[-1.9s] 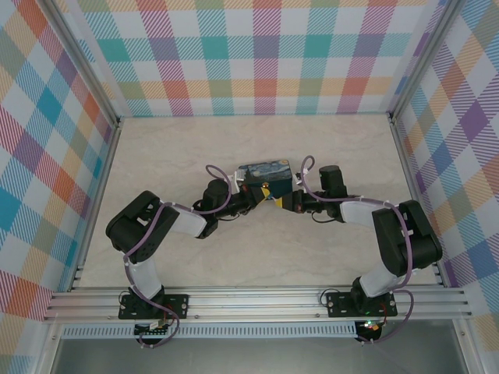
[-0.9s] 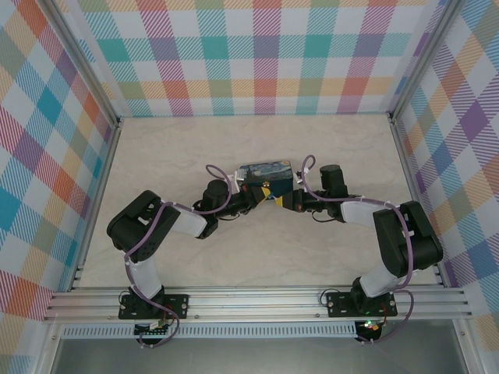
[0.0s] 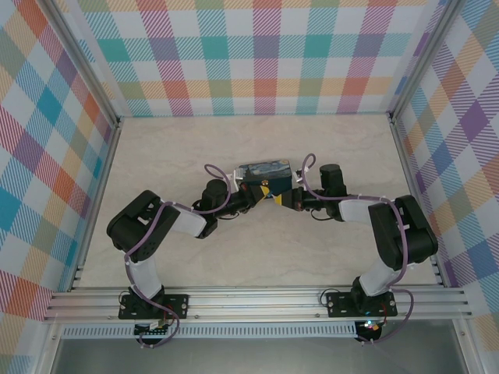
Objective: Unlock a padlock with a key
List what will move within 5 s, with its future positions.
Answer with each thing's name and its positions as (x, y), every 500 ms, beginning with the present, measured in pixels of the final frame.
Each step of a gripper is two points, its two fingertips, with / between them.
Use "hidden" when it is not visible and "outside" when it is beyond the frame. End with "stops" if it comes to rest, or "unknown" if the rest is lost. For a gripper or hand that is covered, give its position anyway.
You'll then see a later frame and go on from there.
robot's right gripper: (276, 198)/(276, 198) (273, 195)/(273, 196) (274, 194)/(274, 194) (274, 194)/(274, 194) (275, 192)/(275, 192) (275, 193)/(275, 193) (275, 192)/(275, 192) (275, 190)/(275, 190) (274, 190)/(274, 190) (273, 188)/(273, 189) (276, 185)/(280, 186)

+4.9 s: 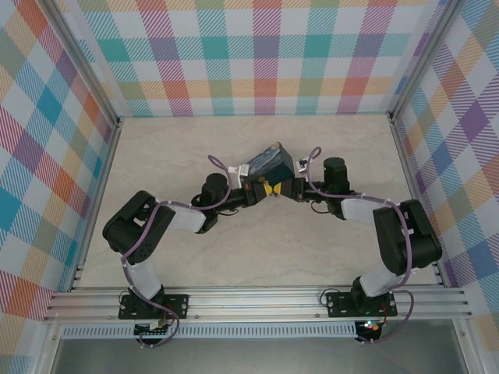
Starry Night tin box: (269, 168) (271, 181) (269, 184) (268, 184) (267, 185) (266, 185) (265, 185) (264, 185) (263, 184) (261, 184) (257, 184)
small blue padlock: (268, 189) (268, 199) (261, 199) (257, 198) (256, 198) (255, 198) (255, 199) (256, 201) (254, 199) (251, 196) (248, 194)
small metal key: (275, 195) (274, 204) (263, 206) (257, 205) hidden hidden hidden (260, 207) (257, 206) (252, 203) (249, 201)
robot's left gripper: (272, 190)/(272, 190) (271, 201)/(271, 201) (266, 196)/(266, 196) (261, 197)/(261, 196) (262, 197)/(262, 197) (261, 196)/(262, 196) (260, 197)/(260, 197) (259, 201)/(259, 201) (259, 199)/(260, 199) (255, 193)/(255, 192) (252, 191)/(252, 191)
robot's right gripper: (275, 186)/(277, 187) (285, 190)/(294, 188) (280, 214)/(292, 205) (270, 218)/(280, 207) (270, 206)/(276, 199) (268, 201)/(270, 198) (267, 201)/(267, 201) (263, 207)/(264, 207) (265, 214)/(273, 205) (264, 211)/(276, 196) (265, 206)/(272, 193)

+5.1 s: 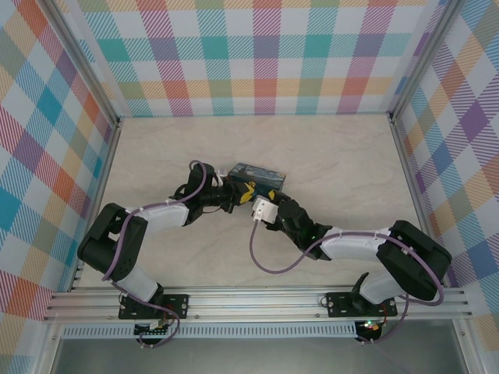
Starry Night tin box: (257, 184) (257, 184) (256, 183) (256, 182) (255, 182) (255, 183) (254, 185) (255, 186) (254, 186) (248, 184) (243, 184)
small blue padlock: (248, 193) (247, 194) (246, 193) (246, 192) (245, 192) (245, 194) (249, 199) (250, 205) stops
small metal key: (249, 201) hidden hidden hidden hidden (249, 201) (252, 206) (254, 212) stops
robot's left gripper: (252, 191)/(252, 191) (252, 192)/(252, 192) (252, 192)/(252, 192) (251, 191)/(251, 191) (250, 191)/(250, 191) (250, 193)/(250, 193) (251, 198)/(251, 198) (250, 207)/(251, 206) (233, 207)/(242, 200) (204, 202)/(217, 193) (203, 198)/(216, 188)
robot's right gripper: (265, 204)/(271, 193) (260, 199)/(263, 193) (259, 197)/(260, 194) (257, 195)/(259, 192) (256, 194)/(256, 193) (255, 196)/(256, 196) (257, 209)/(263, 202) (272, 209)/(288, 197) (276, 194)/(297, 195) (255, 169)/(271, 171) (259, 160)/(278, 158)

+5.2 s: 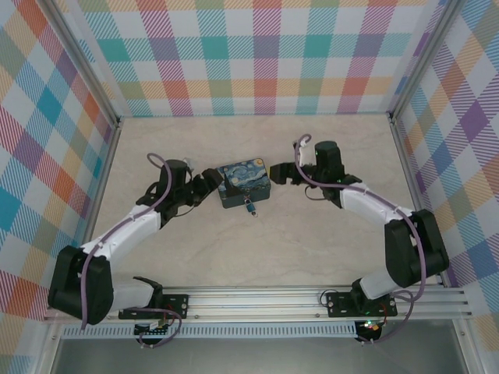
robot's left gripper: (208, 189)/(221, 178) (219, 160)/(233, 151) (226, 161)/(241, 153) (227, 161)/(242, 153) (227, 160)/(243, 152) (224, 166)/(240, 158) (220, 175)/(237, 166) (222, 170)/(238, 163) (240, 184)/(256, 177) (240, 187)/(256, 181) (239, 188)/(255, 182)
robot's right gripper: (268, 169)/(285, 166) (255, 207)/(266, 206) (252, 206)/(261, 204) (248, 207)/(255, 205) (250, 207)/(252, 206) (256, 205)/(257, 204) stops

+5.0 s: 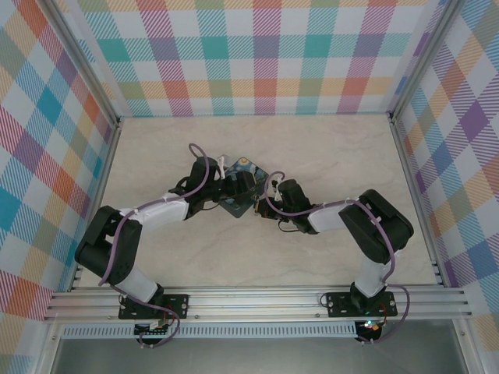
small blue padlock: (257, 204) (259, 202) (260, 199) (262, 195) (271, 196) (267, 224) (265, 231) stops
small metal key: (256, 213) (257, 210) (258, 207) (259, 203) (268, 205) (266, 234) (265, 239) stops
robot's left gripper: (239, 188)/(255, 182) (239, 188)/(255, 182) (239, 188)/(254, 182) (237, 190)/(253, 184) (224, 184)/(242, 176) (193, 185)/(212, 177) (188, 189)/(208, 181) (178, 188)/(201, 180) (149, 188)/(176, 177) (144, 192)/(172, 186) (157, 184)/(185, 183)
robot's right gripper: (258, 204)/(259, 204) (258, 202)/(258, 202) (258, 197)/(259, 198) (261, 193)/(262, 194) (272, 196)/(273, 196) (269, 224)/(270, 224) (266, 232)/(270, 233) (274, 209)/(285, 210) (323, 180)/(350, 184) (331, 189)/(358, 190) (332, 180)/(359, 180)

